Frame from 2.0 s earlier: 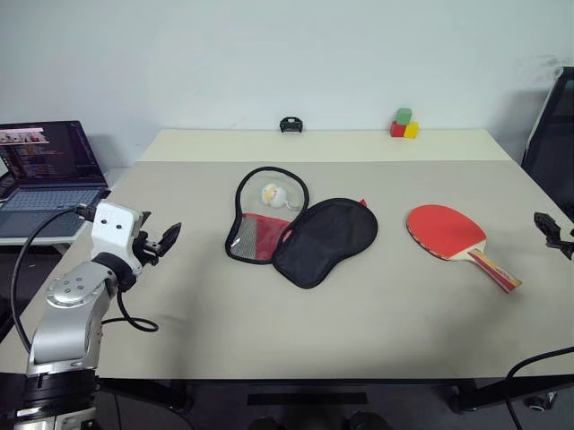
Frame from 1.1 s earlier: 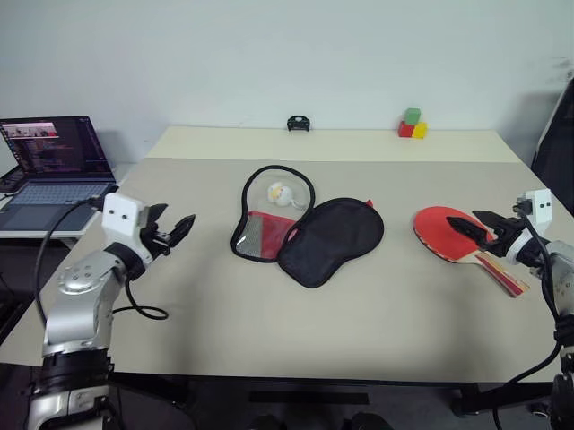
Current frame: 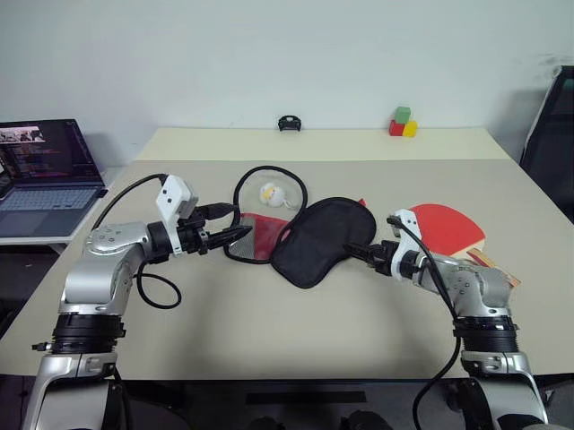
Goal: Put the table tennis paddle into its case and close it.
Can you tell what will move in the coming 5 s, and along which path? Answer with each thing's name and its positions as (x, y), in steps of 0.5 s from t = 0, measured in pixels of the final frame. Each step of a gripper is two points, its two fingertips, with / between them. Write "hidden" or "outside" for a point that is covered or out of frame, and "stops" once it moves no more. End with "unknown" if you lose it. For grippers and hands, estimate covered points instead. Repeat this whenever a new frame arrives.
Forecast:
red and black paddle case: (295, 228) (295, 228) (295, 228) (295, 228) (295, 227) (296, 229) (303, 237) (317, 247) (326, 236) stops
left gripper: (253, 228)/(239, 207) (253, 228)/(238, 208) (253, 228)/(238, 208) (253, 227)/(237, 207) (253, 226)/(238, 206) (255, 227)/(241, 207) (265, 229)/(252, 208) (281, 232)/(269, 209) (289, 230)/(279, 206) stops
right gripper: (343, 246)/(359, 247) (330, 255)/(348, 251) (324, 269)/(343, 258) (317, 271)/(336, 262) (309, 265)/(323, 259) (310, 264)/(318, 261) (326, 275)/(332, 271) (355, 280)/(361, 277) (370, 262)/(375, 258) (378, 249)/(383, 245) (376, 249)/(382, 243)

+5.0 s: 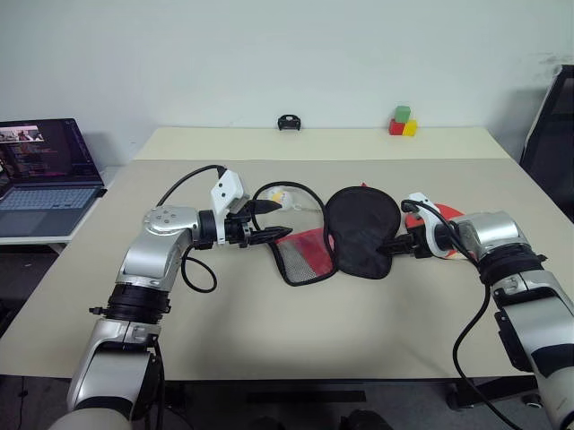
red table tennis paddle: (452, 237) (450, 237) (448, 236) (448, 236) (448, 236) (454, 237) (452, 237) (450, 237) (448, 236) (423, 223) (392, 209)
left gripper: (293, 229)/(283, 206) (295, 230)/(285, 206) (296, 230)/(285, 207) (296, 230)/(285, 207) (299, 230)/(288, 206) (308, 227)/(296, 202) (324, 228)/(313, 202) (337, 230)/(327, 203) (335, 228)/(325, 202) (321, 227)/(310, 202) (309, 225)/(297, 201)
right gripper: (376, 249)/(382, 243) (378, 241)/(384, 237) (379, 236)/(384, 233) (378, 231)/(384, 228) (396, 202)/(409, 198) (432, 231)/(457, 219) (449, 246)/(475, 235) (457, 257)/(483, 247) (464, 261)/(480, 254) (433, 249)/(448, 244) (399, 237)/(411, 233)

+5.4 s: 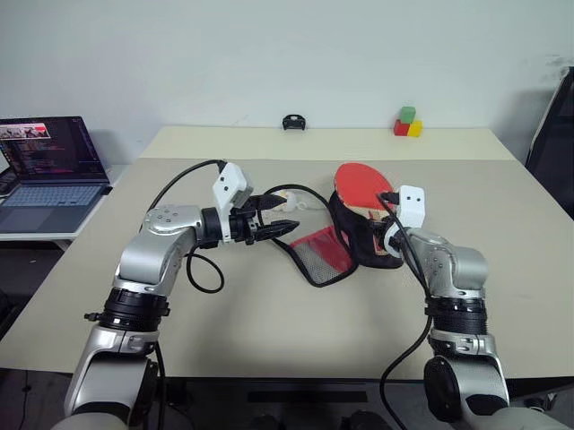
red table tennis paddle: (367, 198) (367, 204) (362, 208) (361, 209) (362, 209) stops
red and black paddle case: (335, 229) (332, 227) (328, 227) (327, 227) (328, 227) (331, 227) (336, 225) (354, 218) (367, 219) stops
left gripper: (300, 223)/(287, 200) (298, 224)/(285, 201) (298, 226)/(284, 203) (286, 224)/(271, 203) (261, 229)/(243, 213) (252, 236)/(234, 223) (282, 233)/(265, 220) (328, 211)/(312, 194) (361, 198)/(342, 183) (321, 199)/(305, 181) (298, 197)/(282, 178)
right gripper: (371, 228)/(381, 225) (370, 232)/(380, 230) (363, 234)/(375, 231) (349, 220)/(374, 216) (358, 222)/(380, 208) (369, 218)/(384, 196) (373, 216)/(388, 194) (387, 209)/(405, 188) (412, 206)/(435, 190) (390, 216)/(415, 207) (383, 225)/(409, 218)

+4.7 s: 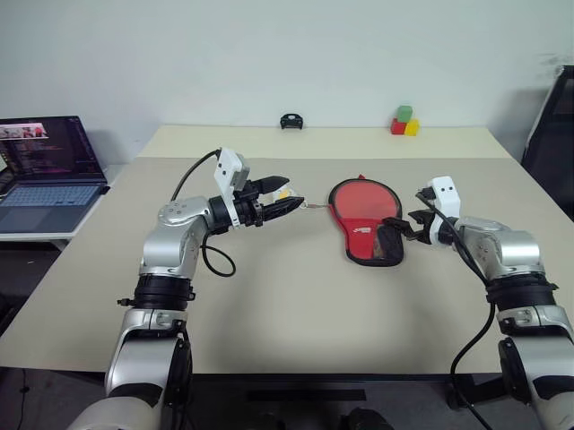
red table tennis paddle: (366, 211) (365, 210) (359, 209) (350, 208) (333, 226) (316, 258) (313, 277) (315, 281) stops
red and black paddle case: (367, 219) (366, 219) (361, 218) (352, 218) (334, 237) (317, 273) (313, 295) (316, 300) stops
white plush duck keychain: (284, 197) (284, 197) (279, 197) (271, 198) (272, 199) (273, 212) (274, 225) (276, 229) stops
left gripper: (305, 199)/(290, 180) (295, 196)/(279, 177) (291, 197)/(275, 178) (277, 218)/(263, 198) (258, 269)/(249, 246) (251, 295)/(246, 269) (251, 302)/(246, 274) (252, 305)/(248, 277) (261, 302)/(254, 276) (256, 273)/(243, 253) (244, 251)/(226, 235)
right gripper: (381, 220)/(407, 213) (381, 227)/(408, 220) (371, 229)/(395, 223) (362, 229)/(374, 226) (342, 250)/(350, 247) (323, 286)/(332, 282) (322, 307)/(330, 304) (325, 314)/(336, 308) (341, 299)/(363, 290) (331, 270)/(357, 253) (310, 268)/(332, 244)

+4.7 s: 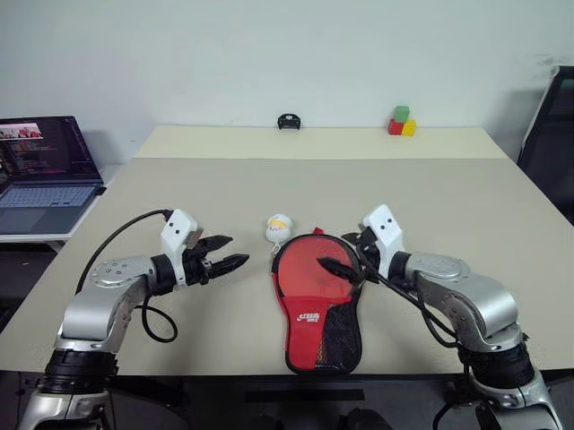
white plush duck keychain: (279, 228) (279, 228) (279, 228) (278, 228) (281, 229) (284, 229) (288, 227) (302, 211) (335, 211) (357, 223) (365, 230)
left gripper: (249, 256)/(233, 238) (240, 248)/(221, 233) (255, 228)/(232, 215) (285, 224)/(261, 210) (296, 232)/(275, 219) (292, 233)/(276, 223) (294, 229)/(281, 220) (308, 215)/(295, 204) (339, 217)/(327, 204) (359, 229)/(351, 215) (365, 240)/(351, 214)
right gripper: (317, 259)/(341, 236) (306, 274)/(327, 249) (300, 279)/(320, 254) (297, 278)/(317, 254) (295, 278)/(316, 254) (296, 276)/(317, 253) (299, 274)/(319, 252) (305, 276)/(327, 256) (307, 280)/(329, 262) (307, 284)/(329, 266) (304, 287)/(326, 269)

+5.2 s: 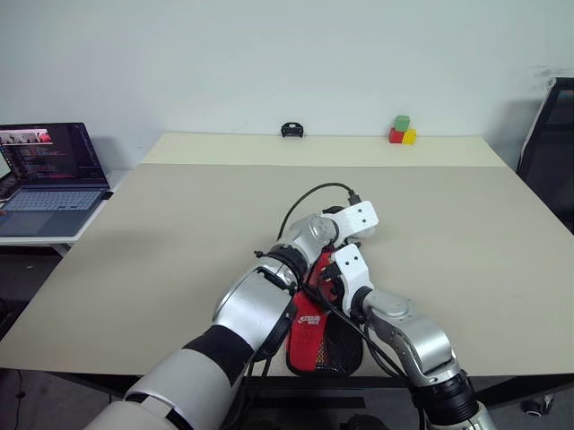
white plush duck keychain: (362, 230) (360, 232) (360, 232) (362, 230) (363, 229) (364, 230) (366, 230) (370, 228) (370, 234) (390, 246) (405, 271)
left gripper: (361, 245)/(339, 208) (323, 204)/(296, 186) (319, 222)/(300, 195) (327, 254)/(312, 220) (333, 278)/(323, 242) (335, 278)/(323, 244) (336, 279)/(325, 246) (337, 279)/(326, 247) (339, 279)/(326, 247) (340, 281)/(328, 249) (341, 283)/(329, 252)
right gripper: (301, 287)/(324, 270) (301, 286)/(324, 268) (320, 274)/(343, 257) (351, 253)/(373, 239) (366, 231)/(390, 219) (353, 223)/(377, 212) (345, 225)/(366, 212) (351, 226)/(366, 217) (352, 233)/(368, 223) (373, 243)/(390, 236) (387, 266)/(405, 261)

